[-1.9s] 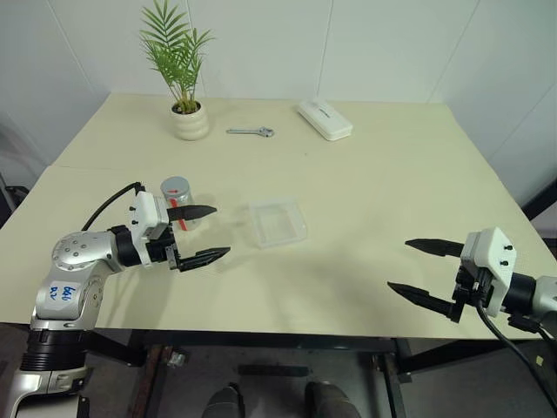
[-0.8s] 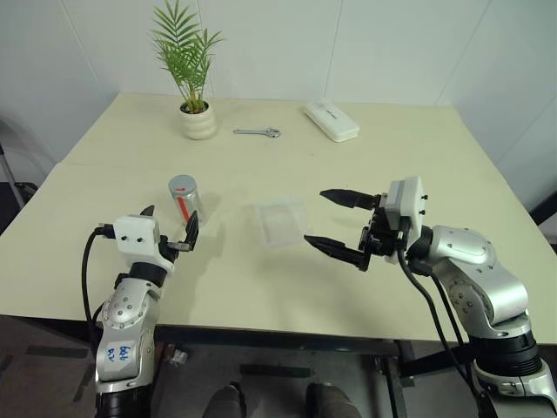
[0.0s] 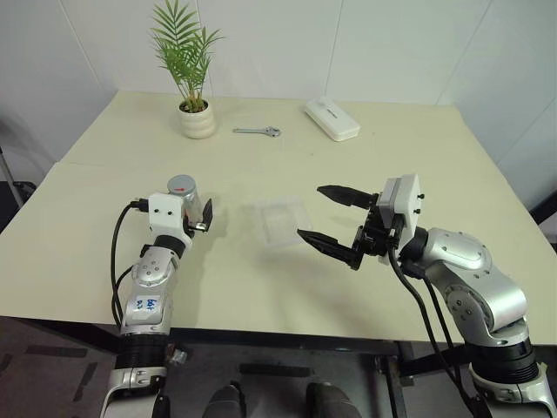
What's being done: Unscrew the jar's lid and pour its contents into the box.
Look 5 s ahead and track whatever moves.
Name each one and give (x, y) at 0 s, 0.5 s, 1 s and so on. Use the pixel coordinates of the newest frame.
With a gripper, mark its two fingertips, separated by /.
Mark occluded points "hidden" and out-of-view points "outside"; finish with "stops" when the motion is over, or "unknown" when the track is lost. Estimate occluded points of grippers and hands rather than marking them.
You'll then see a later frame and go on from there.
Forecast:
silver jar with red stripe: (188, 204) (191, 199) (209, 183) (260, 210) (269, 215) (269, 217) (268, 224) (268, 232) (269, 233) (271, 229) (272, 227)
gray lid with red arrow: (183, 185) (189, 183) (203, 164) (259, 188) (269, 193) (269, 195) (268, 203) (268, 211) (269, 212) (272, 208) (273, 206)
left gripper: (170, 195)/(211, 199) (178, 193)/(204, 195) (204, 176)/(225, 186) (260, 199)/(269, 219) (271, 204)/(278, 225) (271, 205)/(280, 226) (272, 210)/(280, 234) (272, 216)/(280, 244) (274, 218)/(281, 245) (277, 216)/(284, 242) (278, 214)/(285, 239)
right gripper: (316, 188)/(297, 230) (316, 193)/(298, 237) (320, 184)/(296, 221) (281, 178)/(256, 214) (276, 173)/(250, 205) (272, 180)/(254, 206) (274, 178)/(260, 209) (279, 172)/(268, 212) (270, 172)/(255, 216) (265, 174)/(248, 215) (287, 171)/(270, 210)

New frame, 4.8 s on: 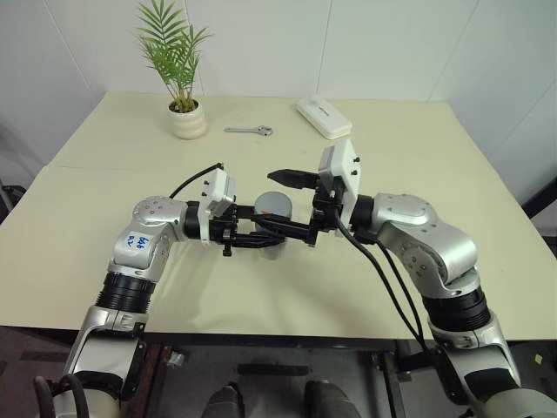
right gripper: (266, 175)/(250, 217) (318, 164)/(301, 200) (297, 168)/(282, 207) (268, 172)/(253, 214) (274, 169)/(258, 210) (276, 169)/(260, 209) (258, 171)/(245, 214) (263, 171)/(251, 213) (281, 167)/(268, 204) (279, 167)/(267, 203) (261, 181)/(249, 217)

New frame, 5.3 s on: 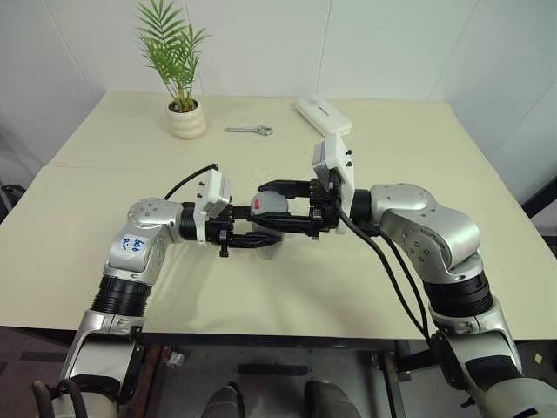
silver jar with red stripe: (269, 228) (267, 228) (262, 208) (257, 187) (247, 160) (254, 154) (273, 169) (233, 161) (193, 153) (137, 191) (127, 195)
gray lid with red arrow: (269, 206) (319, 94) (345, 168) (372, 242) stops
left gripper: (275, 214)/(282, 239) (273, 215)/(279, 239) (268, 197)/(276, 218) (262, 179)/(272, 196) (254, 151)/(261, 169) (264, 140)/(264, 163) (284, 173)/(289, 169) (235, 160)/(248, 161) (186, 146)/(207, 152) (125, 184)/(151, 187) (114, 196)/(150, 200)
right gripper: (258, 188)/(247, 218) (310, 81)/(296, 85) (352, 140)/(330, 150) (393, 199)/(365, 215) (346, 205)/(321, 234) (356, 215)/(332, 242) (358, 209)/(331, 232) (351, 210)/(325, 236) (343, 211)/(320, 240) (333, 216)/(312, 248) (330, 217)/(311, 252)

